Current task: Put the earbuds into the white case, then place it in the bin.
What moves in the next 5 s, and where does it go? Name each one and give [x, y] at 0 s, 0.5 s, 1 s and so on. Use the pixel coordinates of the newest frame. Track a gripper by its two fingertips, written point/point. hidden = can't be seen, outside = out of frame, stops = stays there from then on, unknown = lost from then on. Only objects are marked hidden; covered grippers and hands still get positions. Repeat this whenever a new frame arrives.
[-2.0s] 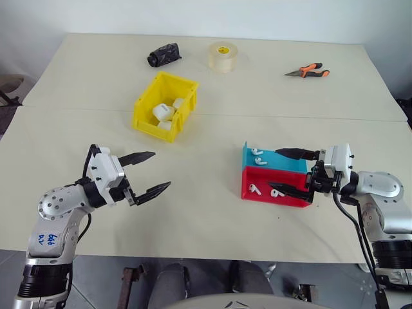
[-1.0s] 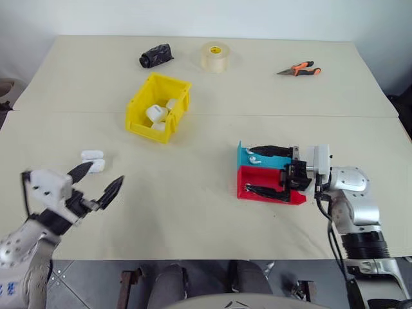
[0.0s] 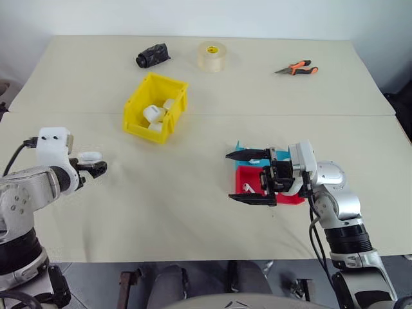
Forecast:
white earbud charging case: [91, 163] [92, 165] [93, 167] [121, 164] [195, 171] [238, 194] [236, 192] [234, 191] [233, 192] [234, 193] [234, 195]
white earbud: [253, 160] hidden hidden hidden [258, 162] [258, 162] [260, 161] [261, 161] [262, 159] stops
red and blue tray: [269, 174] [267, 174] [266, 174] [269, 175] [273, 176] [274, 176] [275, 176] [276, 176] [277, 175] stops
left gripper: [98, 164]/[106, 167] [98, 166]/[107, 170] [98, 169]/[107, 172] [121, 165]/[135, 171] [189, 162]/[205, 186] [239, 176]/[247, 211] [237, 176]/[245, 210] [234, 175]/[242, 208] [233, 176]/[242, 208] [234, 177]/[242, 210] [234, 179]/[242, 212]
right gripper: [225, 156]/[228, 196] [223, 157]/[224, 197] [220, 158]/[221, 199] [233, 156]/[231, 196] [280, 156]/[273, 192] [323, 184]/[310, 213] [305, 185]/[295, 208] [287, 187]/[280, 204] [279, 188]/[274, 201] stops

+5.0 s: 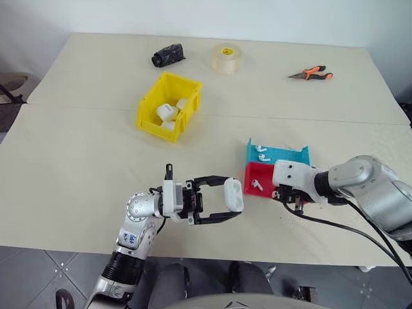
white earbud charging case: [234, 195] [232, 185] [236, 172] [236, 171] [236, 171] [234, 162] [215, 182] [214, 190] [221, 190] [226, 188] [225, 188]
white earbud: [276, 194] [261, 164] [243, 153] [243, 155] [243, 158] [238, 154] [218, 174] [217, 183] [224, 182] [228, 181] [228, 180]
left gripper: [234, 179]/[242, 212] [231, 170]/[241, 204] [232, 162]/[247, 192] [233, 160]/[246, 192] [233, 161]/[246, 192] [230, 152]/[245, 183] [212, 170]/[225, 201] [212, 177]/[223, 208] [219, 176]/[231, 207] [223, 174]/[236, 206] [222, 174]/[236, 205]
right gripper: [277, 191]/[274, 198] [259, 156]/[254, 168] [240, 146]/[234, 156] [241, 148]/[235, 158] [241, 151]/[236, 162] [238, 147]/[229, 187] [284, 155]/[272, 189] [290, 156]/[281, 186] [275, 145]/[268, 171] [262, 140]/[258, 163] [256, 143]/[255, 162]

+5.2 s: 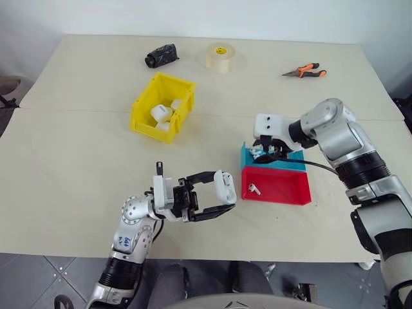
white earbud charging case: [225, 187] [225, 185] [225, 184] [225, 184] [225, 184] [225, 184] [222, 175] [220, 164] [224, 148] [226, 143] [228, 142]
white earbud: [227, 180] [228, 177] [228, 177] [227, 176] [227, 176] [227, 176] [225, 168] [222, 156] [226, 141] [229, 136] [230, 135]
white earbud: [259, 159] [260, 160] [261, 161] [260, 163] [260, 164] [260, 164] [259, 159] [258, 153] [249, 135] [240, 136] [234, 142]
left gripper: [222, 174]/[236, 205] [222, 172]/[236, 203] [222, 172]/[236, 202] [221, 171]/[236, 201] [221, 171]/[236, 201] [221, 171]/[236, 201] [219, 163]/[233, 192] [216, 153]/[230, 181] [219, 140]/[235, 166] [222, 136]/[238, 161] [224, 135]/[239, 159]
right gripper: [254, 144]/[254, 162] [253, 152]/[252, 158] [256, 151]/[256, 163] [258, 153]/[260, 169] [258, 159]/[260, 169] [256, 159]/[257, 171] [256, 154]/[257, 164] [256, 149]/[256, 156] [248, 127]/[246, 134] [241, 128]/[239, 135] [235, 134]/[233, 141]

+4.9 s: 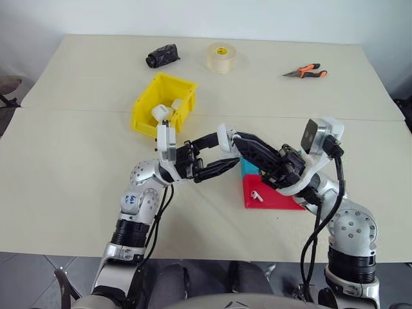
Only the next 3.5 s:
white earbud charging case: [228, 142] [221, 149] [207, 163] [212, 176] [198, 163] [161, 119] [154, 93] [158, 109]
white earbud: [230, 135] [224, 142] [211, 157] hidden hidden hidden hidden hidden
white earbud: [234, 141] [226, 152] [213, 169] hidden hidden hidden hidden hidden
left gripper: [224, 135]/[239, 159] [218, 141]/[231, 166] [207, 151]/[214, 178] [212, 164]/[216, 190] [195, 153]/[204, 176] [153, 115]/[172, 128] [145, 93]/[165, 106] [149, 115]/[168, 135]
right gripper: [236, 133]/[233, 140] [239, 143]/[237, 149] [245, 158]/[244, 162] [221, 171]/[221, 174] [237, 163]/[233, 173] [264, 130]/[250, 154] [261, 126]/[244, 154] [259, 128]/[241, 156]

